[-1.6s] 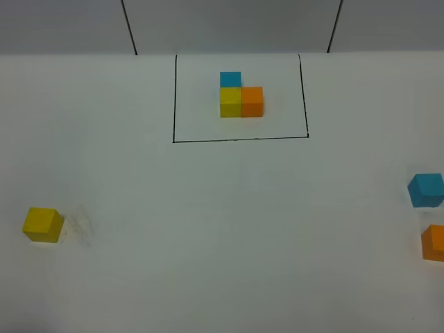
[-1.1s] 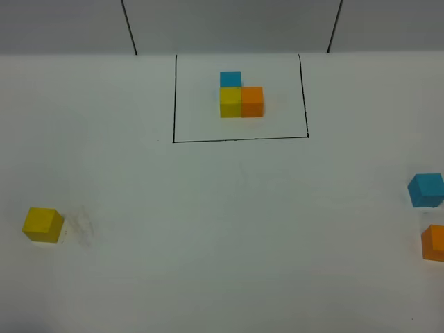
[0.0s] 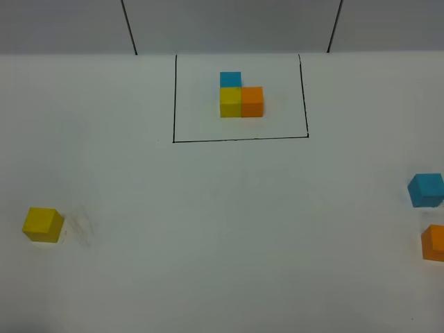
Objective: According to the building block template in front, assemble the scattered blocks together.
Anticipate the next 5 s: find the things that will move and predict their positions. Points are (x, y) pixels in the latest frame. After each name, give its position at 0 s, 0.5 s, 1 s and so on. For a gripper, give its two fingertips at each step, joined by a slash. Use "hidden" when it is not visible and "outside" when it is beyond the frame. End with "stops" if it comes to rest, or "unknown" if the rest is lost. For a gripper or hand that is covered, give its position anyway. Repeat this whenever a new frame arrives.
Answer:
yellow cube: (43, 225) (43, 225) (43, 225) (43, 225) (43, 225) (43, 225) (43, 225) (41, 226) (36, 228) (44, 233) (54, 255)
left gripper: outside outside (8, 237)/(0, 237) (30, 233)/(0, 233) (53, 229)/(4, 229) (58, 228)/(11, 228) (60, 227)/(21, 227) (55, 228)/(26, 225) (52, 234)/(23, 222) (65, 250)/(45, 218) (74, 274)/(73, 237)

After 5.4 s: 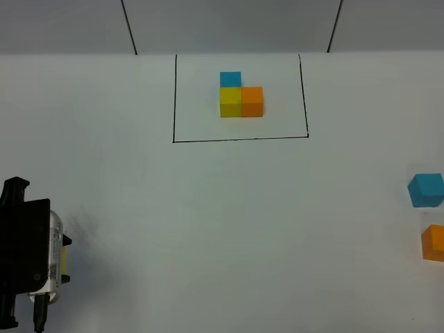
yellow cube: (50, 259) (62, 239) (84, 211) (138, 194) (178, 188) (194, 187) (196, 187) (196, 190) (195, 191) (191, 193) (190, 194)
left gripper: (69, 279)/(71, 241) (83, 258)/(82, 221) (105, 229)/(103, 192) (154, 212)/(154, 178) (188, 206)/(189, 175) (202, 207)/(203, 175) (204, 206)/(204, 174) (205, 209)/(205, 177) (207, 209)/(204, 176) (209, 214)/(202, 171) (210, 217)/(201, 166)

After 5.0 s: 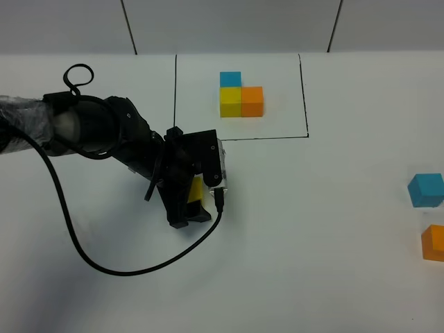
left gripper: (210, 217)/(201, 165) (212, 192)/(202, 142) (210, 173)/(194, 129) (205, 173)/(166, 169) (187, 157)/(147, 155) (121, 141)/(76, 140) outside outside outside outside outside

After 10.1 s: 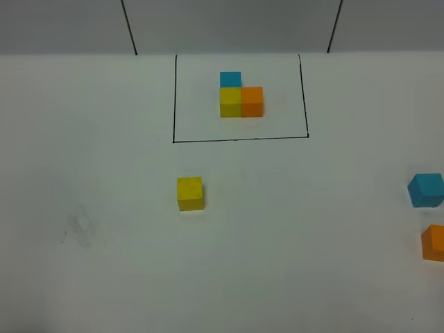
right gripper: outside outside outside outside outside outside outside (426, 242)/(443, 242) (420, 241)/(443, 242) (414, 250)/(443, 251) (418, 253)/(443, 253)

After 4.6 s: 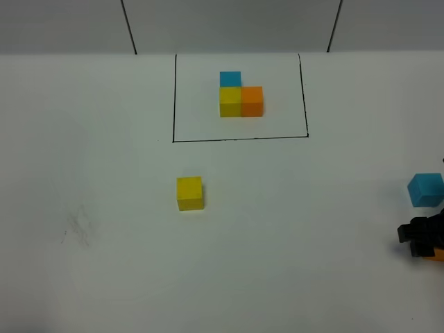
orange cube: (438, 243) (437, 243) hidden hidden (416, 229) (400, 242) (386, 238) (385, 242) (373, 218) (332, 189) (283, 188)
right gripper: (413, 252)/(443, 253) (420, 253)/(443, 253) (425, 247)/(443, 246) (419, 242)/(438, 223) (413, 251)/(426, 214) (400, 263)/(403, 223) (384, 260)/(388, 220) (383, 264)/(388, 223) (371, 240)/(378, 200) (332, 209)/(336, 172) (284, 206)/(285, 172)

